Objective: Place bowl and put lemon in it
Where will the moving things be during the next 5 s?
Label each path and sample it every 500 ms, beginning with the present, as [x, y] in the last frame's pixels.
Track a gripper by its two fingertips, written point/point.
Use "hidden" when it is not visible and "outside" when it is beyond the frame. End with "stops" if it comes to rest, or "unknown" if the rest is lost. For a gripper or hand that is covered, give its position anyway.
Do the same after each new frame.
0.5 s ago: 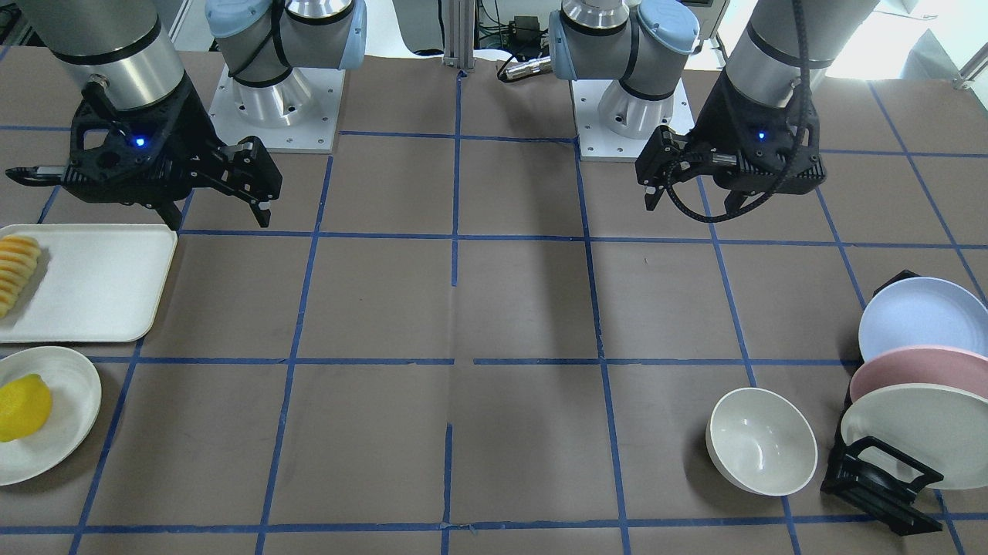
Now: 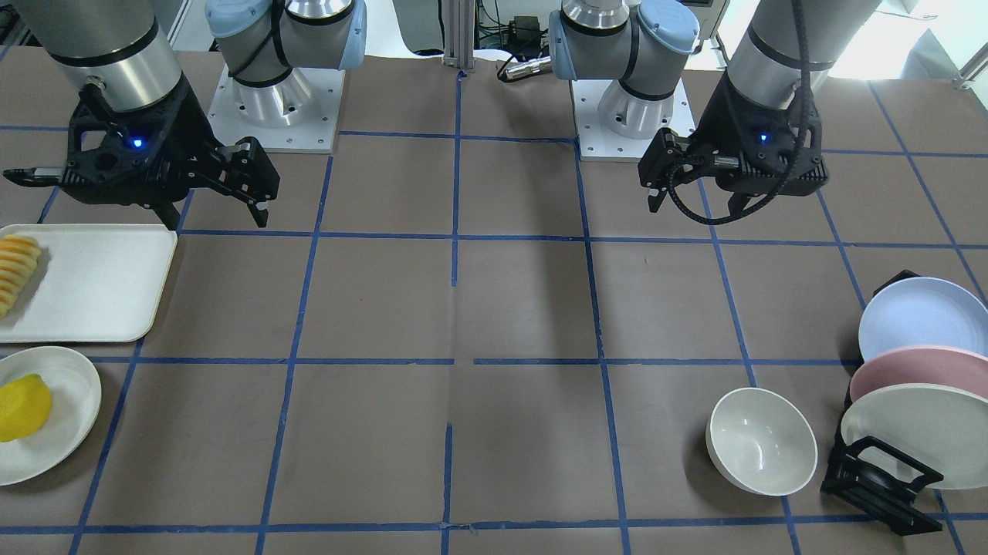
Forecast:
white bowl: [761, 441] [761, 441] [761, 441] [761, 441] [759, 441] [747, 439] [665, 419] [584, 400] [522, 385] [489, 375] [456, 366]
yellow lemon: [20, 407] [20, 407] [20, 407] [20, 407] [21, 406] [26, 401] [65, 365] [104, 328] [158, 311] [236, 320] [314, 330]
robot's left gripper: [725, 214]/[653, 210] [753, 309]/[683, 305] [829, 417]/[762, 412] [829, 442]/[768, 434] [822, 432]/[767, 428] [792, 438]/[767, 437] [780, 434]/[780, 434] [679, 414]/[679, 414] [540, 390]/[540, 390] [504, 368]/[504, 368] [530, 361]/[500, 359]
robot's right gripper: [261, 220]/[181, 223] [202, 235]/[119, 232] [54, 288]/outside [22, 375]/outside [52, 403]/outside [50, 398]/[8, 403] [26, 363]/outside [83, 305]/[29, 310] [214, 296]/[161, 295] [291, 301]/[241, 299] [346, 319]/[299, 318]

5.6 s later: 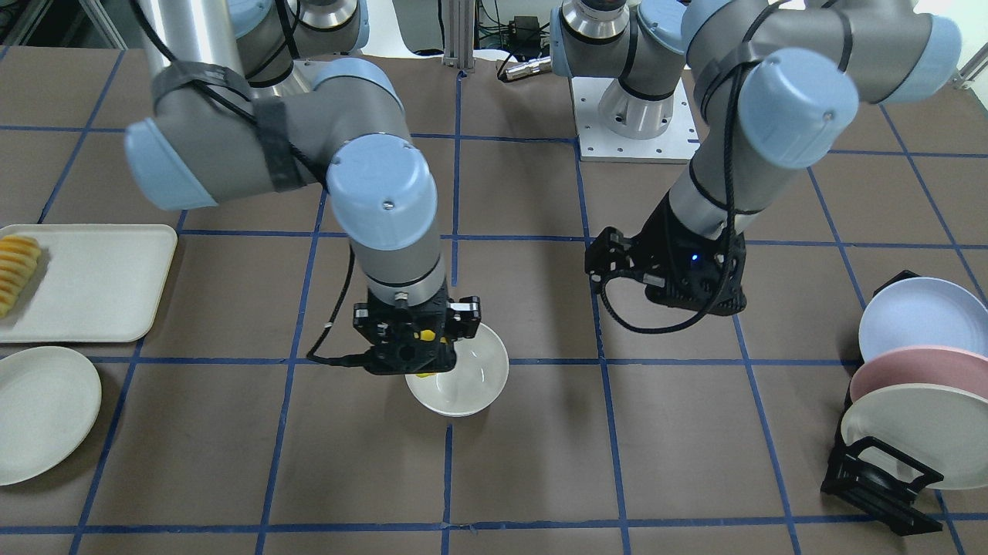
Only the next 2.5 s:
yellow lemon: [428, 350] [438, 360] [448, 370] [455, 378] stops
robot's left gripper: [661, 302]/[594, 290] [703, 241]/[630, 231] [694, 238]/[620, 231] [705, 233]/[628, 227] [717, 228]/[639, 222] [720, 231]/[643, 226]
robot's right gripper: [443, 341]/[400, 343] [481, 356]/[441, 360] [479, 362]/[441, 367] [479, 356]/[424, 362] [406, 314]/[335, 315] [319, 243]/[239, 237]

